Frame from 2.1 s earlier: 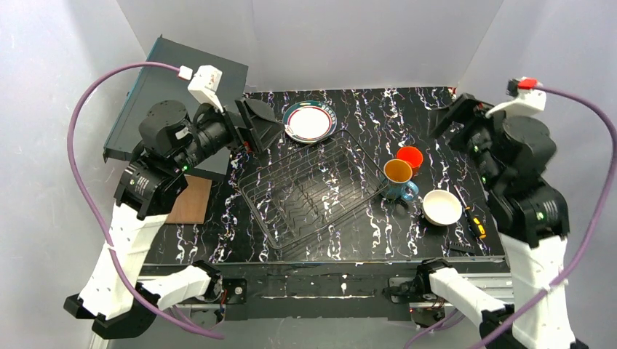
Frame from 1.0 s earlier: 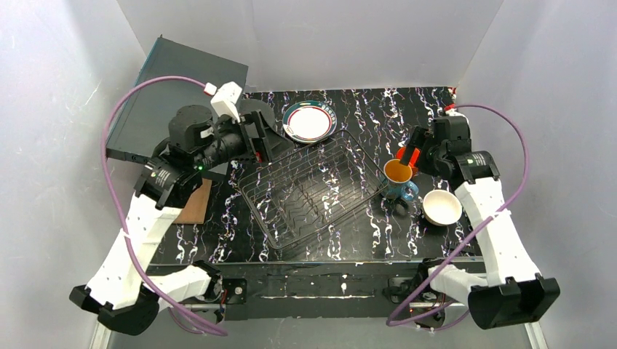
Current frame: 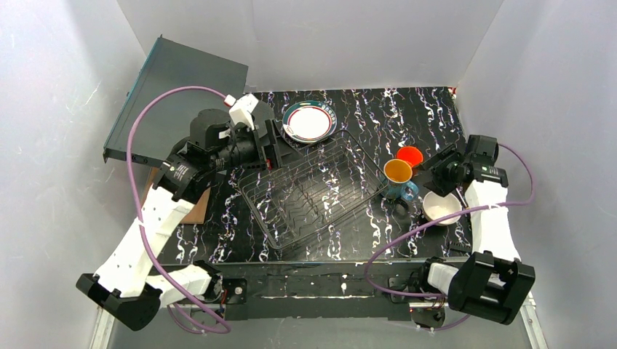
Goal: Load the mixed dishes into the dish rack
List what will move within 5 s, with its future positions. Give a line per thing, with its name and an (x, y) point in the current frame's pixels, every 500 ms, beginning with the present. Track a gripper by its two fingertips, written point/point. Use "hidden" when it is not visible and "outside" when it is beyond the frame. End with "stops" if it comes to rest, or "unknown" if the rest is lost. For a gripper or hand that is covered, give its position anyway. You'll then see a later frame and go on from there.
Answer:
blue butterfly mug: (398, 180) (398, 180) (398, 179) (398, 177) (401, 174) (392, 161) (342, 162) (322, 171) (314, 170) (309, 170) (308, 169)
robot's left gripper: (281, 158)/(302, 158) (283, 163)/(304, 164) (282, 171)/(302, 173) (288, 177)/(308, 179) (288, 179)/(309, 181) (295, 180)/(317, 182) (295, 166)/(320, 171) (297, 168)/(311, 170) (297, 166)/(301, 167) (293, 168)/(297, 168) (293, 162)/(296, 162)
robot's right gripper: (414, 167)/(424, 184) (406, 160)/(421, 169) (405, 173)/(416, 178) (408, 175)/(411, 176) (415, 173)/(418, 174) (398, 155)/(402, 155) (345, 161)/(348, 161) (331, 167)/(334, 166) (325, 163)/(328, 162) (319, 162)/(323, 161) (304, 164)/(325, 156)

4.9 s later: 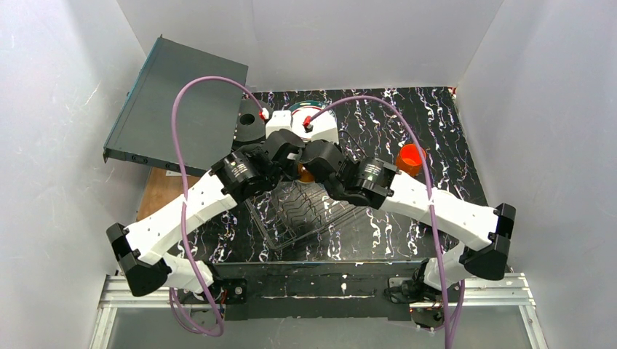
blue butterfly mug: (308, 170) (308, 168) (299, 156) (296, 150) (294, 143) (290, 138) (292, 138) (313, 139) (333, 140) (338, 146) (338, 150)
robot's left gripper: (293, 165)/(296, 165) (287, 165)/(290, 165) (276, 157)/(278, 156) (278, 148)/(280, 148) (277, 139)/(278, 139) (274, 135)/(275, 135) (271, 137)/(272, 137) (259, 152)/(278, 152) (236, 167)/(260, 167) (229, 183)/(254, 182) (231, 184)/(256, 183)
robot's right gripper: (318, 161)/(322, 159) (303, 159)/(334, 146) (335, 146)/(367, 137) (327, 154)/(336, 170) (299, 152)/(298, 172) (299, 144)/(294, 159) (295, 150)/(293, 156) (301, 141)/(298, 147) (322, 151)/(323, 155) (337, 163)/(342, 165) (336, 170)/(343, 169)

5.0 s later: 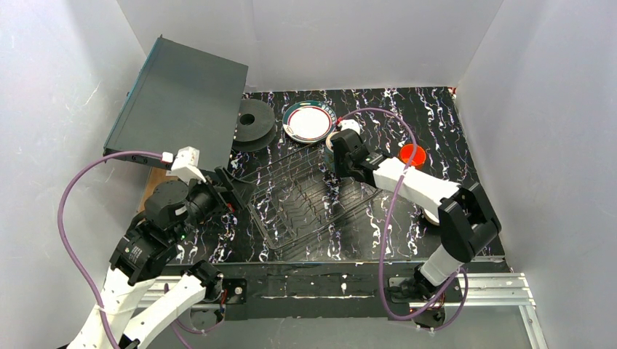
orange mug: (411, 159) (411, 159) (411, 159) (411, 159) hidden hidden (409, 161) (409, 159) (405, 137) (358, 135) (312, 150)
robot's left gripper: (231, 186)/(256, 185) (230, 189)/(255, 187) (230, 189)/(255, 187) (231, 189)/(256, 187) (232, 188)/(257, 187) (230, 190)/(256, 189) (230, 192)/(255, 191) (233, 192)/(259, 191) (235, 192)/(260, 191) (251, 192)/(275, 191) (259, 183)/(283, 180)
robot's right gripper: (338, 168)/(344, 167) (336, 168)/(343, 167) (336, 170)/(343, 169) (328, 168)/(350, 165) (348, 127)/(379, 122) (409, 119)/(439, 131) (416, 145)/(436, 164) (413, 164)/(423, 173) (421, 166)/(423, 168) (399, 133)/(402, 134) (336, 149)/(339, 150)

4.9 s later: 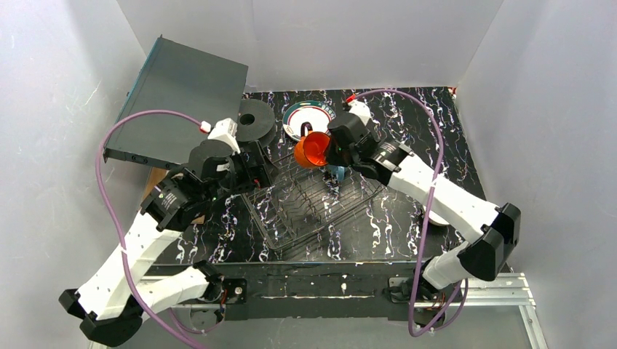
orange mug: (313, 149) (300, 156) (295, 160) (295, 165) (298, 174) (308, 186) (314, 197) (315, 196) (314, 195) (313, 193) (321, 184)
robot's left gripper: (254, 175)/(280, 171) (270, 163)/(291, 163) (275, 160)/(285, 160) (279, 164)/(284, 164) (283, 171)/(283, 171) (295, 186)/(296, 186) (302, 189)/(302, 189) (303, 188)/(303, 188) (298, 184)/(298, 184) (297, 182)/(297, 183) (264, 176)/(284, 182)
robot's right gripper: (326, 153)/(329, 153) (311, 156)/(315, 156) (308, 159)/(312, 159) (303, 161)/(310, 160) (291, 165)/(320, 152) (321, 151)/(333, 143) (311, 169)/(308, 168) (298, 173)/(295, 175) (296, 169)/(291, 172) (296, 169)/(294, 170) (313, 157)/(313, 158)

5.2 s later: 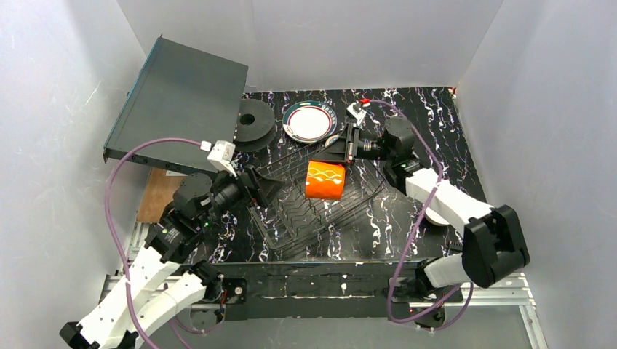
orange mug: (325, 180) (340, 178) (357, 181) (356, 185) stops
robot's left gripper: (263, 175)/(283, 182) (248, 174)/(272, 180) (248, 178)/(272, 183) (247, 178)/(271, 183) (248, 179)/(272, 183) (248, 179)/(273, 183) (249, 179)/(273, 183) (248, 181)/(272, 185) (247, 182)/(271, 186) (249, 182)/(273, 186) (252, 183)/(276, 188)
robot's right gripper: (313, 157)/(313, 158) (331, 156)/(334, 154) (342, 169)/(345, 166) (338, 183)/(340, 179) (339, 186)/(340, 182) (337, 189)/(344, 174) (332, 185)/(343, 167) (336, 167)/(357, 151) (407, 153)/(433, 168) (411, 189)/(432, 207) (416, 194)/(433, 208)

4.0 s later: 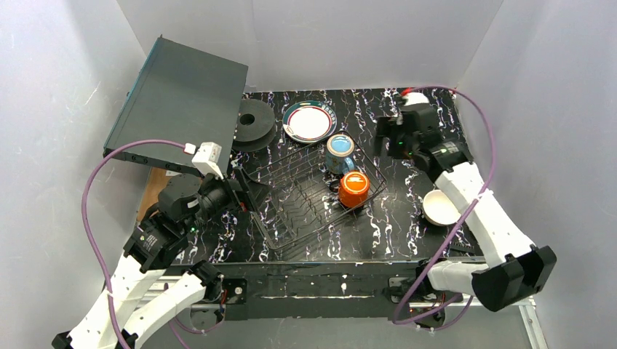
tan bowl with white interior: (442, 208) (440, 207) (439, 206) (437, 205) (410, 187) (350, 147) (320, 149) (317, 156) (315, 164) (324, 178) (324, 184)
robot's left gripper: (247, 182)/(271, 186) (248, 182)/(273, 186) (251, 183)/(275, 187) (253, 184)/(277, 188) (253, 184)/(276, 188) (254, 185)/(277, 188) (256, 186)/(279, 189) (271, 188)/(291, 188) (275, 190)/(294, 187) (276, 189)/(296, 188) (290, 166)/(313, 173)
robot's right gripper: (374, 146)/(404, 148) (413, 184)/(435, 204) (415, 194)/(433, 209) (418, 195)/(431, 205) (422, 199)/(424, 201) (401, 146)/(403, 148) (328, 141)/(329, 141) (316, 150)/(316, 150) (312, 160)/(312, 161) (312, 161)/(313, 163) (312, 165)/(314, 168)

